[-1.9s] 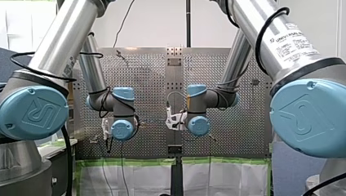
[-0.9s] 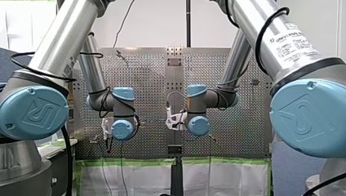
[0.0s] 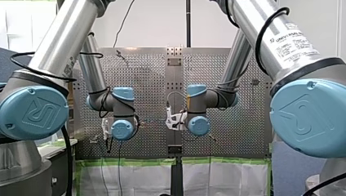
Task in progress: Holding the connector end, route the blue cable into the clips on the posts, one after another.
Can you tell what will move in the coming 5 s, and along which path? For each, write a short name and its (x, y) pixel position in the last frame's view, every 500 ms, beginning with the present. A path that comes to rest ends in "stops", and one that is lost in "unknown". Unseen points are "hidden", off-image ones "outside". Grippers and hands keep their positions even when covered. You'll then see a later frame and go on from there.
blue cable: (121, 144) (122, 144) (122, 144) (121, 144) (122, 144) (121, 143) (121, 142) (122, 139) (117, 130) (112, 122) (111, 114)
robot's left gripper: (136, 119) (136, 119) (136, 119) (136, 119) (136, 119) (137, 118) (136, 119) (137, 114) (130, 104) (128, 89) (126, 78)
robot's right gripper: (184, 116) (184, 116) (184, 116) (184, 116) (185, 121) (185, 121) (185, 121) (180, 117) (171, 95) (170, 87) (167, 80)

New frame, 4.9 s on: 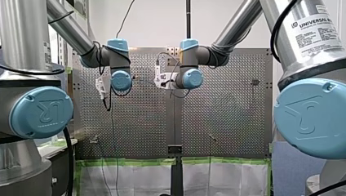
blue cable: (112, 115) (108, 110) (103, 108) (98, 106) (98, 103) (98, 102) (97, 101) (94, 101) (94, 102) (96, 102) (97, 103)
robot's left gripper: (127, 79) (122, 75) (117, 70) (112, 63) (112, 54) (110, 50) (109, 50) (107, 53) (109, 54) (110, 55) (111, 57)
robot's right gripper: (167, 83) (163, 69) (160, 68) (156, 60) (154, 53) (150, 50) (146, 49) (146, 49) (148, 49) (150, 49) (152, 50)

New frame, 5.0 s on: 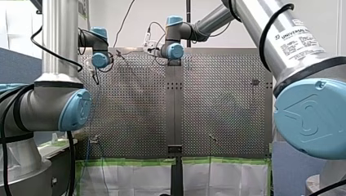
blue cable: (97, 103) (96, 103) (96, 103) (95, 103) (96, 103) (100, 103) (105, 103) (111, 104) stops
robot's left gripper: (111, 57) (112, 56) (109, 56) (109, 55) (108, 59) (108, 60) (110, 58) (112, 52) (115, 52) stops
robot's right gripper: (152, 50) (156, 57) (160, 58) (161, 53) stops

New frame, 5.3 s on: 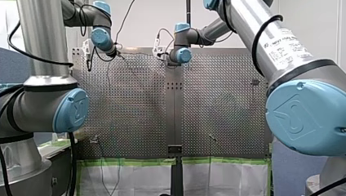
blue cable: (110, 104) (107, 104) (107, 103) (110, 104) (109, 106) (107, 107) (109, 106) (110, 106) (108, 106) (104, 104) (100, 100)
robot's left gripper: (114, 51) (117, 51) (125, 49) (131, 49) (132, 56) (132, 56) (131, 53) (131, 51) (132, 52) (138, 63) (147, 77)
robot's right gripper: (161, 55) (161, 55) (161, 55) (161, 55) (161, 55) (162, 56) (162, 56) (162, 56) (163, 56) (168, 66) (174, 77)

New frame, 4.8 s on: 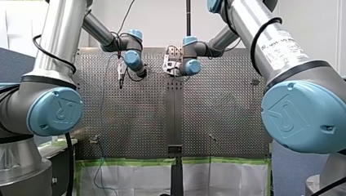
blue cable: (101, 102) (98, 96) (99, 93) (101, 89) (103, 87) (109, 85) (115, 86) (120, 89) (124, 92) (127, 93) (131, 95)
robot's left gripper: (145, 73) (148, 78) (153, 88) (157, 99) (159, 108) (163, 119) (171, 127) (178, 138) (181, 142) (184, 141) (191, 137)
robot's right gripper: (171, 72) (178, 84) (180, 91) (184, 97) (189, 120) (195, 128) (201, 136) (208, 142) (216, 146) (220, 142) (227, 141)

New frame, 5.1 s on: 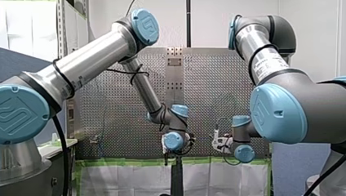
blue cable: (131, 95) (135, 97) (137, 99) stops
robot's left gripper: (192, 139) (198, 151) (202, 147) (206, 143) (205, 149) (207, 145) (208, 143) (209, 142) (207, 143) (207, 142) (205, 140)
robot's right gripper: (227, 140) (237, 140) (239, 148) (242, 146) (240, 146) (243, 145) (246, 143) (247, 141) (245, 142) stops

